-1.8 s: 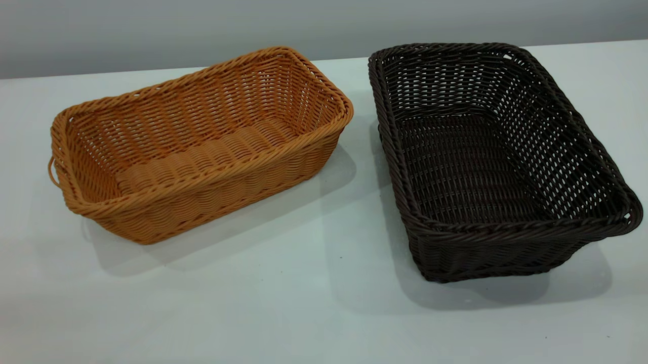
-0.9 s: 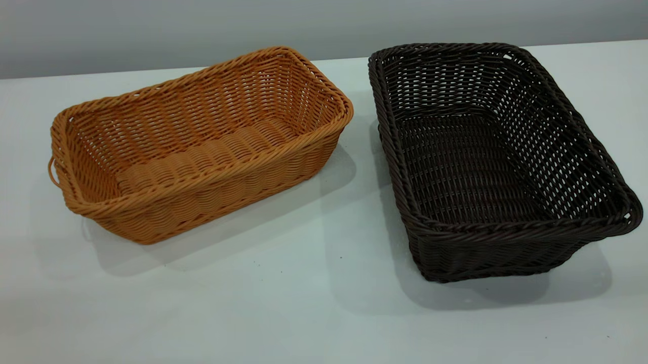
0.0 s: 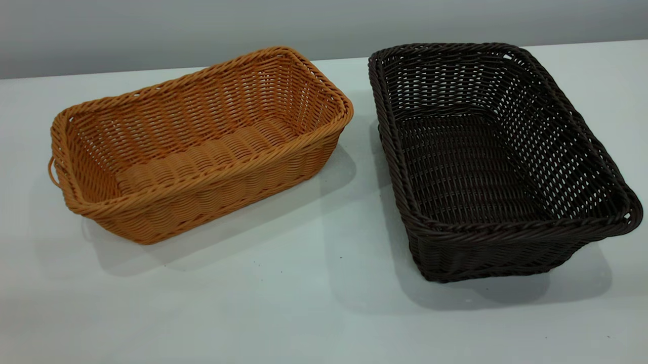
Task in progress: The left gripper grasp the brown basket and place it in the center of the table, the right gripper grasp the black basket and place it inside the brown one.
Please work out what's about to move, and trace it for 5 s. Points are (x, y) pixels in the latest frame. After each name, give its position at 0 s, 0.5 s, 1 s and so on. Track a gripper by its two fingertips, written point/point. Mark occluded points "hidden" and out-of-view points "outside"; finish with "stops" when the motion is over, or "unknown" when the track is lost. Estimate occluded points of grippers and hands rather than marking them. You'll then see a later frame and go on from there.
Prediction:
robot's left gripper: outside outside outside outside outside/(7, 121) (58, 97)/(75, 123) (95, 50)/(114, 74) (94, 68)/(111, 92) (98, 64)/(115, 88) (97, 67)/(115, 90) (95, 75)/(113, 99)
robot's right gripper: outside outside outside outside outside outside (601, 32)/(623, 91) (510, 138)/(530, 188) (511, 196)/(532, 241) (519, 231)/(539, 274) (492, 225)/(510, 261)

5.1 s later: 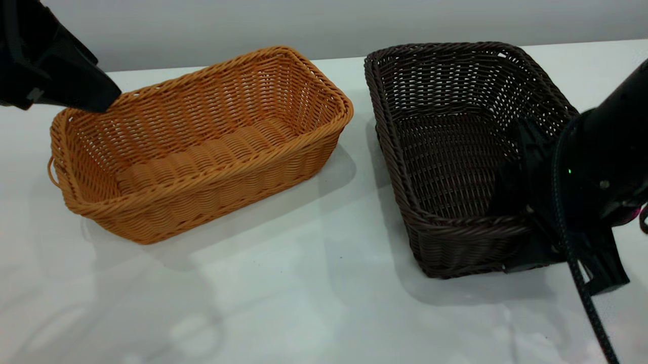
brown wicker basket: (205, 147) (205, 147) (205, 147) (205, 147) (205, 147) (205, 147) (215, 150) (257, 164) (299, 178) (323, 186) (322, 187)
black wicker basket: (491, 159) (490, 151) (505, 114) (519, 76) (494, 35) (472, 8) (472, 8) (471, 10) stops
robot's left gripper: (95, 77)/(112, 101) (93, 84)/(110, 107) (93, 89)/(109, 113) (121, 129)/(136, 151) (148, 154)/(161, 176) (191, 159)/(202, 180) (204, 191)/(211, 209) (214, 216)/(216, 224) (270, 260)/(270, 271) (293, 249)/(292, 259) (291, 241)/(291, 274)
robot's right gripper: (494, 231)/(511, 264) (504, 241)/(516, 261) (536, 162)/(548, 183) (559, 133)/(574, 154) (537, 81)/(553, 101) (526, 21)/(542, 42) (526, 21)/(542, 42) (526, 20)/(542, 40) (524, 24)/(541, 44) stops

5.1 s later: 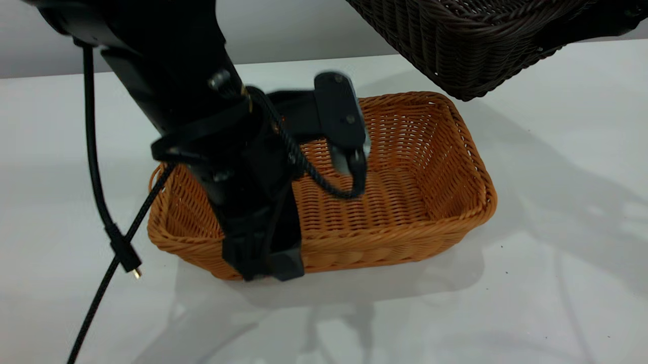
black wicker basket: (468, 12) (466, 13) (425, 26) (363, 45) (303, 89) (300, 102) (303, 114) (311, 133) (313, 143) (312, 158) (326, 157)
robot's left gripper: (290, 232)/(293, 274) (282, 162)/(287, 214) outside outside outside outside outside outside outside outside outside
robot's right gripper: (523, 27)/(540, 47) (523, 27)/(540, 47) (523, 48)/(544, 63) (500, 35)/(520, 46) (460, 96)/(479, 103) (441, 104)/(459, 110) (440, 123)/(458, 128) (441, 148)/(458, 152) (438, 148)/(455, 151) (428, 148)/(461, 155) (455, 117)/(491, 119)

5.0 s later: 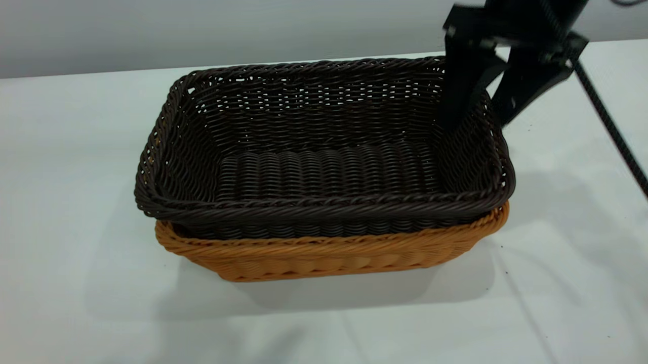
robot's right gripper: (455, 123)/(491, 125) (460, 13)/(497, 18) outside outside stops

